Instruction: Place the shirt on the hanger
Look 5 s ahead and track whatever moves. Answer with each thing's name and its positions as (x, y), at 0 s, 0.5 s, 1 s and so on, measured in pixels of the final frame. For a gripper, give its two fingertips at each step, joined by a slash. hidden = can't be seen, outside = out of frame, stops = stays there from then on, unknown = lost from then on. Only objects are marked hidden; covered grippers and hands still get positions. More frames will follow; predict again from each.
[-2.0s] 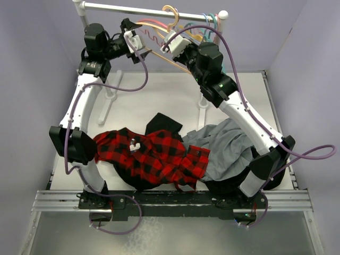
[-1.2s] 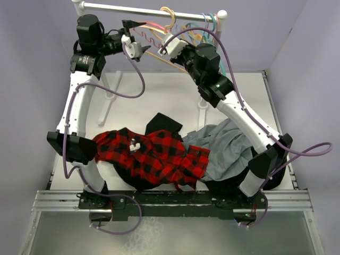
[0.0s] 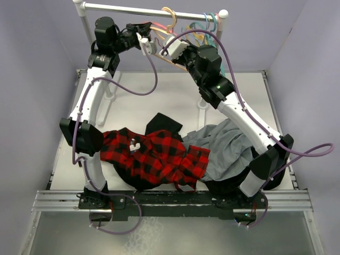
pale orange hanger: (169, 44) (169, 44) (169, 45) (169, 45) (168, 44) (167, 44) (167, 44) (165, 43) (162, 41) (158, 38) (154, 41)
pink wavy hanger: (172, 44) (172, 46) (173, 49) (175, 49) (175, 50) (173, 49) (173, 48) (172, 46) (169, 43) (165, 40) (164, 41)
robot's left gripper: (152, 24)/(152, 25) (153, 26)/(153, 27) (150, 28)/(150, 29) (148, 26)/(148, 27) (144, 28)/(144, 29) (142, 27)/(142, 28) (142, 26)/(142, 26) (141, 25)/(141, 26) (138, 25)/(138, 25) (134, 17)/(134, 18) (130, 27)/(131, 28)
robot's right gripper: (182, 43)/(184, 41) (170, 52)/(184, 33) (179, 37)/(202, 16) (184, 34)/(209, 15) (207, 17)/(228, 4) (192, 47)/(200, 35) (190, 46)/(197, 37) (187, 44)/(189, 42) (187, 43)/(187, 42) (185, 38)/(185, 38) (185, 44)/(185, 43)

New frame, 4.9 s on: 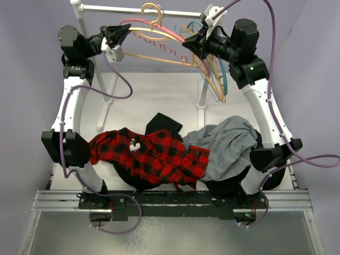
pale orange hanger: (155, 40) (150, 44) (145, 77) (143, 111) (142, 116) (142, 115) (142, 114) (131, 124) (112, 111) (109, 111) (107, 111)
pink wavy hanger: (164, 41) (163, 41) (159, 66) (170, 74) (178, 67) (191, 112) (195, 121) stops
robot's left gripper: (131, 25)/(131, 25) (127, 27)/(127, 28) (119, 67)/(120, 68) (122, 99)/(122, 99) (122, 100)/(122, 100) (122, 98)/(122, 99) (122, 99)/(122, 99) (112, 111)/(112, 112) (94, 100)/(94, 101) (92, 102)/(92, 103) (86, 102)/(86, 102)
robot's right gripper: (185, 41)/(185, 41) (186, 44)/(186, 43) (184, 68)/(184, 68) (177, 70)/(177, 70) (190, 60)/(190, 60) (207, 39)/(207, 39) (175, 101)/(185, 86) (175, 126)/(182, 113) (168, 131)/(175, 119) (163, 134)/(166, 121) (166, 149)/(171, 139)

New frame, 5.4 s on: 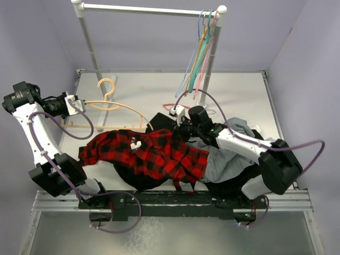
pale orange hanger: (105, 111) (108, 112) (106, 108) (105, 107) (105, 109) (105, 113) (106, 116) (112, 117) (128, 119) (134, 110) (136, 109)
red and black plaid shirt: (149, 154) (152, 152) (152, 151) (152, 151) (152, 151) (152, 151) (152, 151) (151, 148) (150, 145) (150, 141) (151, 140)
robot's left gripper: (86, 102)/(86, 102) (90, 103)/(90, 104) (88, 99)/(88, 99) (86, 97)/(86, 98) (86, 100)/(86, 101) (87, 102)/(87, 103) (89, 107)/(89, 108) (99, 113)/(99, 113) (114, 108)/(114, 109) (118, 94)/(118, 94) (122, 95)/(122, 96)
robot's right gripper: (172, 137)/(172, 137) (190, 137)/(190, 137) (183, 137)/(198, 129) (166, 141)/(173, 132) (159, 135)/(163, 129) (158, 133)/(159, 131) (157, 130)/(158, 130) (155, 121)/(155, 121) (150, 111)/(150, 111) (144, 108)/(145, 108) (147, 104)/(147, 103)

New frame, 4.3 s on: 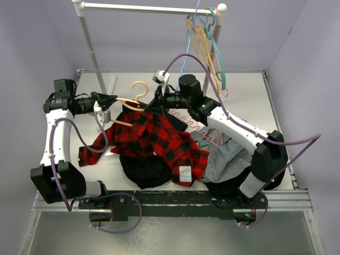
pale orange hanger: (133, 110) (136, 109) (138, 108) (140, 107) (142, 109) (142, 111) (148, 120) (154, 129) (152, 134) (148, 119) (145, 102)
robot's left gripper: (117, 98)/(117, 98) (120, 91)/(120, 92) (123, 97)/(123, 98) (125, 95)/(125, 95) (128, 97)/(128, 97) (128, 99)/(129, 99) (131, 93)/(132, 107) (97, 60)/(106, 89) (92, 77)/(100, 85) (111, 82)/(117, 84) (117, 94)/(125, 91)
robot's right gripper: (145, 109)/(145, 109) (145, 106)/(145, 106) (148, 102)/(148, 101) (156, 111)/(166, 94) (171, 126)/(180, 111) (164, 124)/(172, 109) (164, 123)/(165, 121) (176, 139)/(177, 137) (177, 141)/(177, 138) (175, 135)/(175, 132) (167, 116)/(168, 113)

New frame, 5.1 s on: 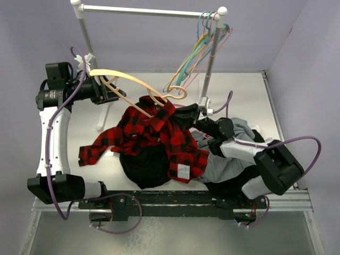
red and black plaid shirt: (151, 138) (151, 138) (151, 137) (150, 135) (150, 131) (151, 139) stops
robot's left gripper: (119, 97)/(126, 93) (124, 106)/(136, 106) (124, 100)/(136, 109) (137, 104)/(137, 104) (135, 69)/(135, 70) (119, 79)/(133, 85) (126, 102)/(136, 105) (140, 105)/(147, 112) (146, 112)/(149, 116) (147, 117)/(147, 117) (136, 105)/(136, 105)
robot's right gripper: (165, 112)/(166, 110) (165, 108)/(166, 106) (165, 110)/(166, 107) (169, 111)/(169, 109) (167, 114)/(167, 112) (166, 117)/(166, 114) (165, 114)/(165, 112) (165, 114)/(165, 111) (165, 113)/(166, 110) (166, 112)/(167, 109) (172, 120)/(172, 118)

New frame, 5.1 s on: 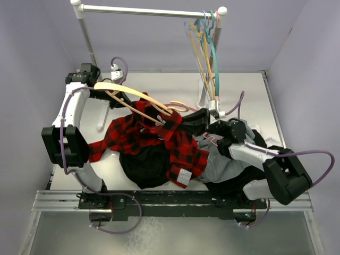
pale orange hanger: (147, 104) (149, 106) (142, 100) (129, 77) (145, 91) (148, 120) (143, 127) (143, 126) (146, 111) (149, 92) (153, 83)
red and black plaid shirt: (151, 138) (150, 136) (148, 126) (145, 108) (149, 122) (153, 142) (152, 143) (152, 144) (156, 144) (158, 141) (158, 137)
robot's left gripper: (133, 105)/(133, 105) (125, 96)/(125, 96) (119, 85)/(119, 85) (98, 50)/(98, 50) (110, 72)/(110, 72) (130, 113)/(130, 113) (136, 108)/(136, 108) (131, 103)/(136, 117) (137, 101)/(141, 119) (138, 95)/(142, 113) (141, 83)/(146, 102)
robot's right gripper: (173, 123)/(173, 120) (175, 127)/(176, 124) (176, 123)/(176, 120) (167, 93)/(167, 89) (170, 121)/(170, 118) (169, 151)/(169, 150) (170, 158)/(170, 157) (170, 159)/(170, 158) (170, 146)/(170, 144) (171, 129)/(171, 127) (174, 123)/(174, 121)

